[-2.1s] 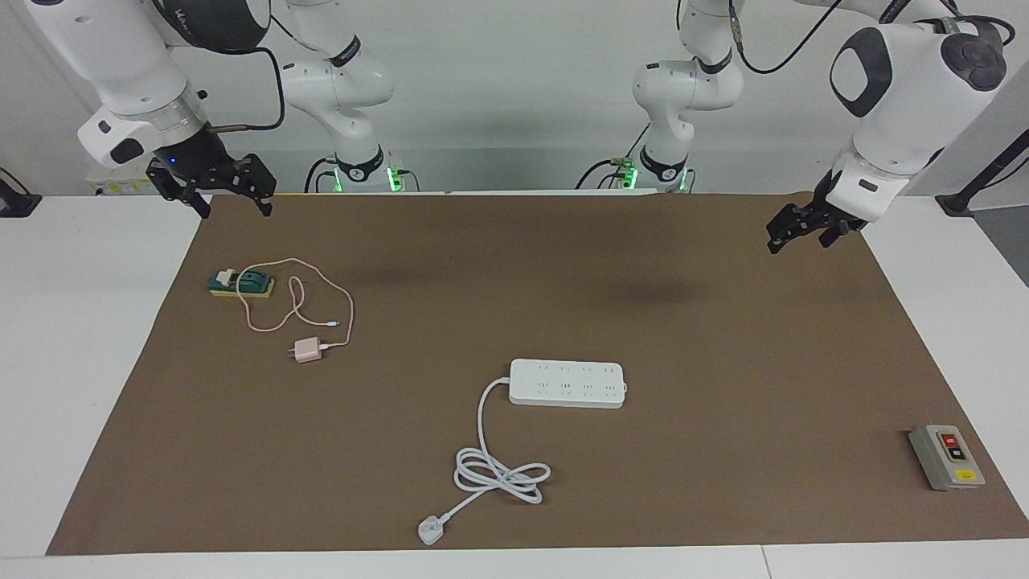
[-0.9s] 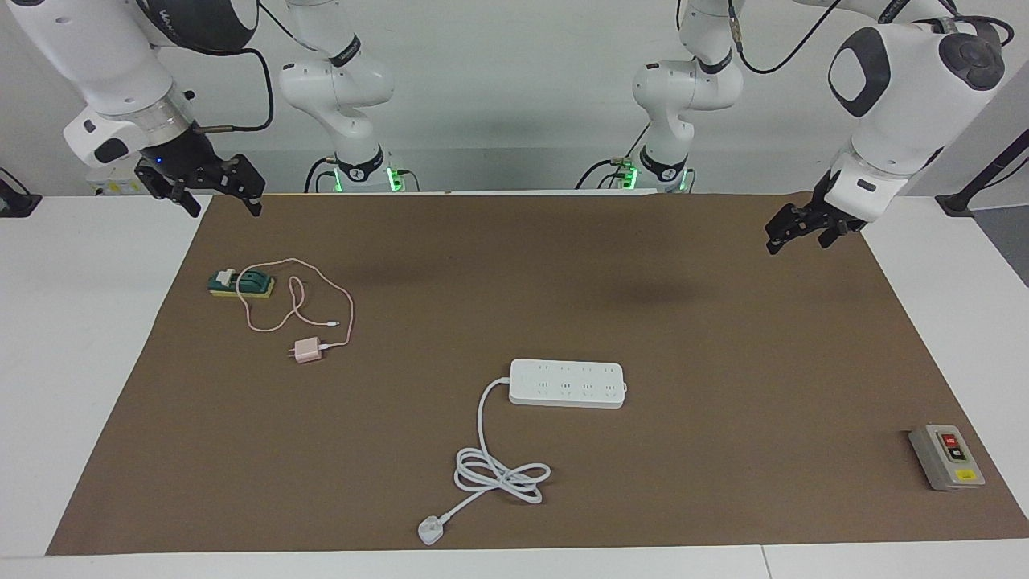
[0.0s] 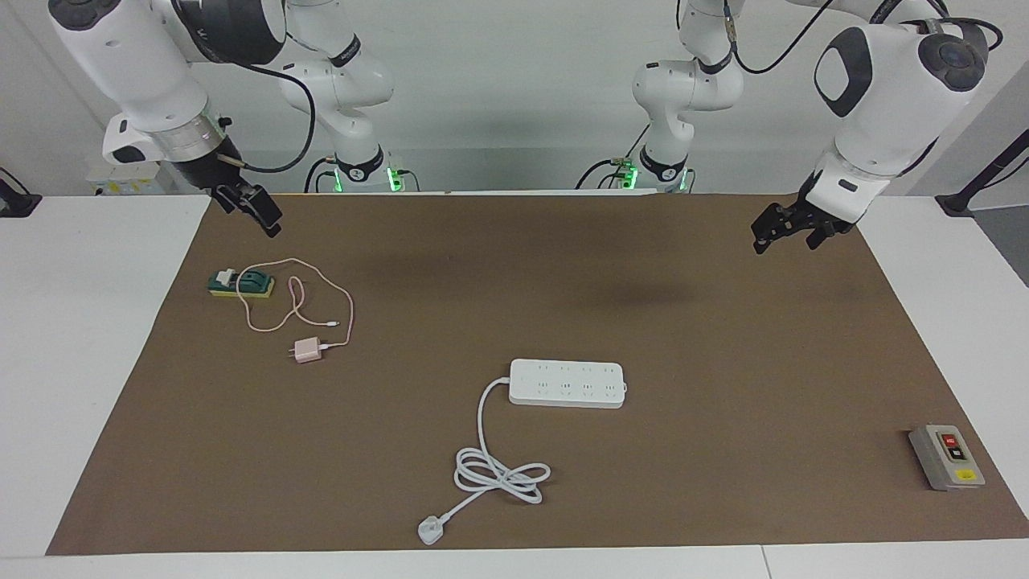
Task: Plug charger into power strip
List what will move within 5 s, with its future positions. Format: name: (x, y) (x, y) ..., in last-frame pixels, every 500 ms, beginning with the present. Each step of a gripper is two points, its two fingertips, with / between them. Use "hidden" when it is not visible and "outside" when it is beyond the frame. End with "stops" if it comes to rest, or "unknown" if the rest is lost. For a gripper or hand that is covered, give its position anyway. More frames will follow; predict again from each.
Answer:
robot's left gripper: (761, 249)/(810, 244) (752, 264)/(800, 260) (744, 261)/(792, 258) (738, 262)/(785, 259) (715, 269)/(761, 268) (693, 275)/(740, 275) (693, 277)/(740, 277) (659, 264)/(694, 269) (645, 253)/(670, 265) (604, 247)/(613, 272) (556, 259)/(555, 287)
robot's right gripper: (234, 210)/(273, 232) (263, 225)/(280, 263) (268, 254)/(268, 296) (277, 285)/(273, 328) (286, 318)/(287, 358) (298, 326)/(300, 365) (300, 329)/(302, 367) (304, 331)/(306, 367) (303, 331)/(306, 366) (307, 341)/(308, 359) (311, 339)/(311, 358)

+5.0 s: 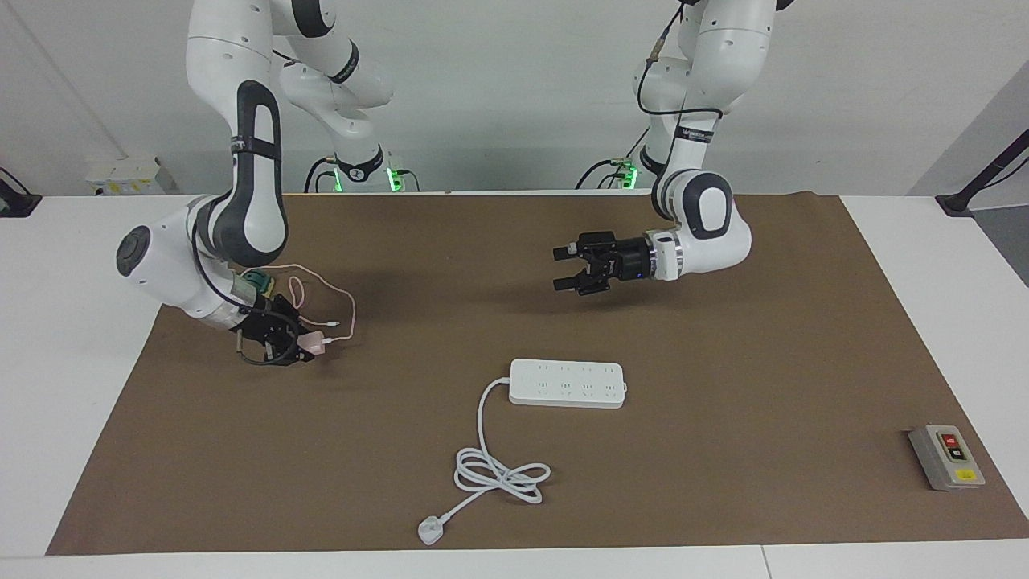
pink charger with cable: (312, 343) (358, 326) (442, 291) (495, 272) (532, 267) (536, 273) (527, 280) stops
robot's left gripper: (556, 259)/(555, 287) (538, 262)/(535, 290) (537, 260)/(532, 289) (541, 262)/(535, 291) (543, 266)/(538, 294) (546, 282)/(545, 308) (538, 276)/(538, 303) (531, 270)/(532, 297) (530, 265)/(532, 292) (524, 260)/(527, 287) (517, 264)/(520, 283)
robot's right gripper: (311, 339)/(311, 358) (360, 322)/(359, 342) (441, 286)/(442, 307) (492, 266)/(495, 286) (529, 260)/(532, 279) (525, 270)/(530, 288) (517, 276)/(521, 294) stops

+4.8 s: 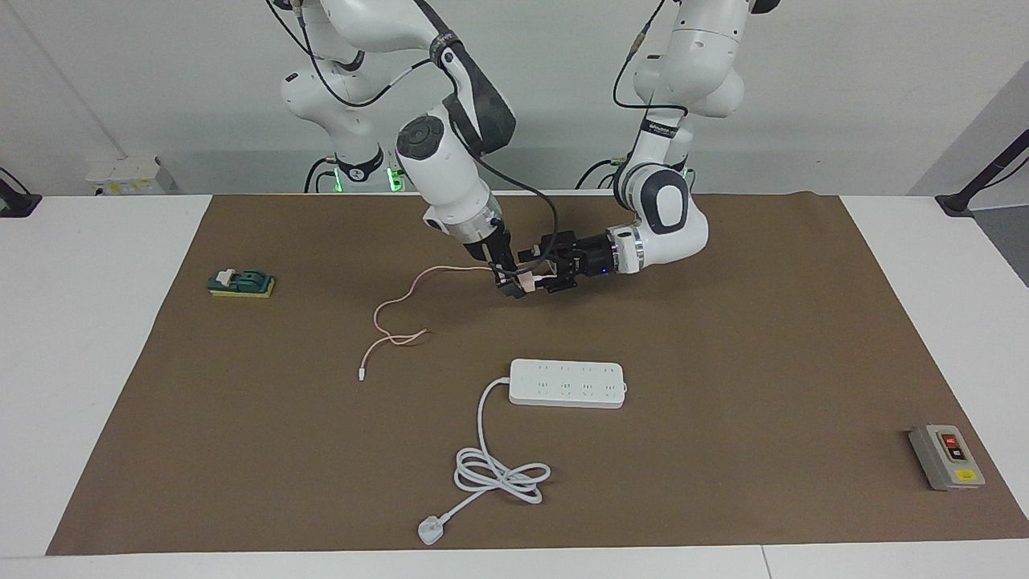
pink charger with cable: (526, 281) (526, 283) (524, 283) (525, 284) (540, 291) (564, 303) (597, 317) (606, 320) (684, 320) (757, 289) (777, 276)
robot's left gripper: (521, 260)/(524, 286) (517, 267)/(519, 281) (517, 271)/(519, 281) (518, 272)/(520, 282) (534, 276)/(536, 285) (558, 294)/(563, 301) (589, 309)/(598, 314) (595, 310)/(607, 318) (685, 307)/(701, 318) (756, 275)/(773, 278) (776, 257)/(792, 256)
robot's right gripper: (517, 279)/(521, 296) (516, 279)/(520, 297) (515, 280)/(519, 298) (514, 276)/(520, 300) (498, 276)/(506, 311) (449, 284)/(462, 318) (383, 277)/(395, 310) (339, 264)/(369, 287) (296, 263)/(339, 274) (251, 263)/(302, 268) (255, 264)/(308, 265)

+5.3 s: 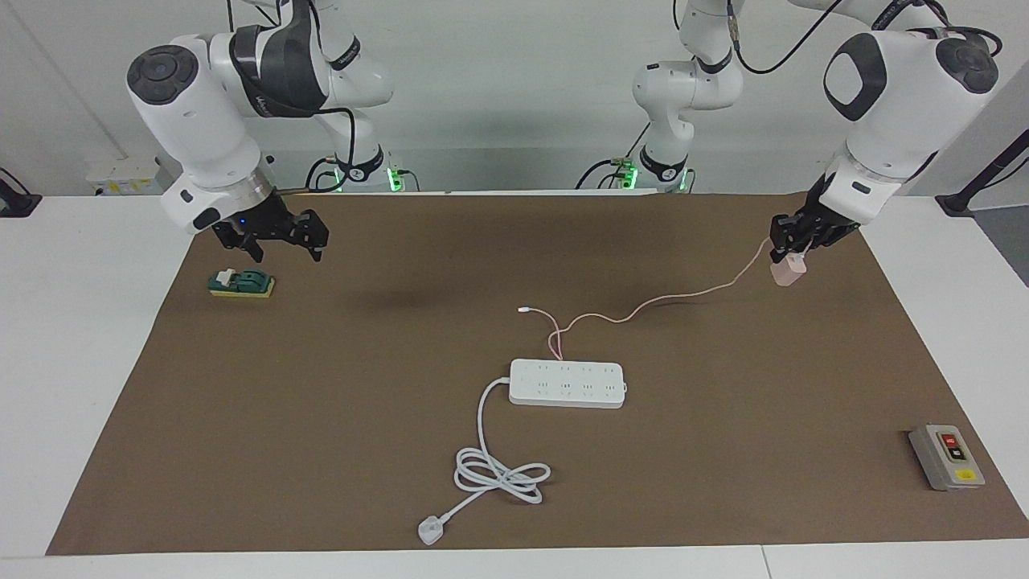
pink charger with cable: (788, 269) (794, 269) (791, 273) (782, 277) (700, 289) (650, 308) (629, 326) (613, 355) (613, 358) stops
robot's left gripper: (777, 257)/(793, 256) (783, 258)/(798, 255) (787, 256)/(796, 247) (771, 278)/(770, 265) (686, 290)/(682, 276) (642, 312)/(640, 298) (619, 334)/(616, 320) (605, 360)/(602, 345) (604, 361)/(601, 346) (603, 366)/(600, 352) (602, 369)/(600, 354)
robot's right gripper: (262, 258)/(316, 257) (248, 246)/(303, 247) (230, 249)/(284, 251) (233, 250)/(287, 252) (230, 247)/(284, 249) stops

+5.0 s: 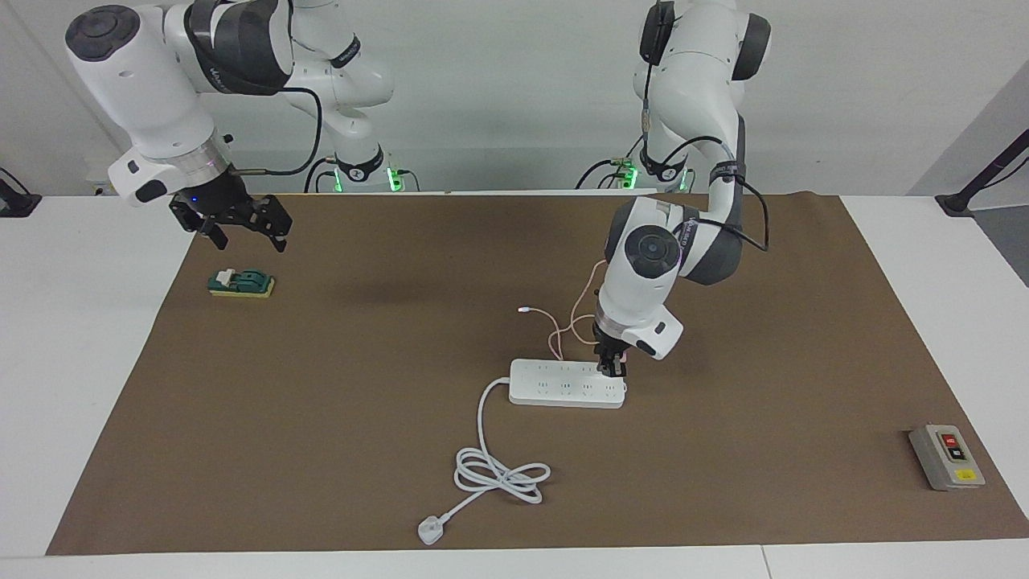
robot's left gripper: (602, 369)/(600, 354) (603, 370)/(600, 356) (602, 372)/(599, 358) (602, 372)/(599, 357) (601, 372)/(598, 358) (601, 371)/(598, 358) (628, 376)/(619, 336) (679, 327)/(672, 285) (772, 243)/(785, 208) (817, 188)/(851, 168) (808, 187)/(849, 172)

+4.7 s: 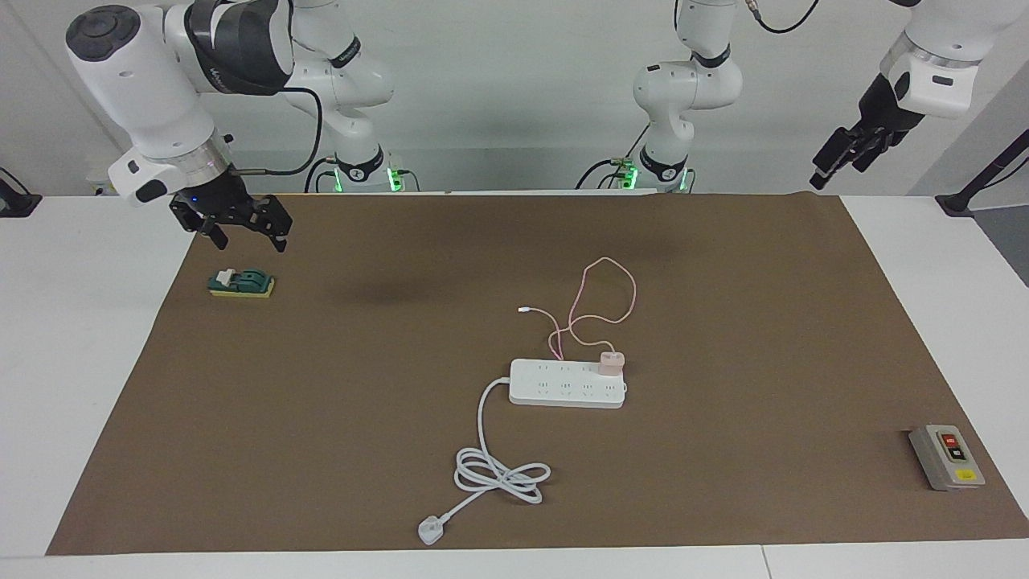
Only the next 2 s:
robot's left gripper: (820, 184)/(858, 167) (802, 190)/(844, 175) (795, 194)/(838, 179) (783, 200)/(828, 189) (777, 197)/(827, 192)

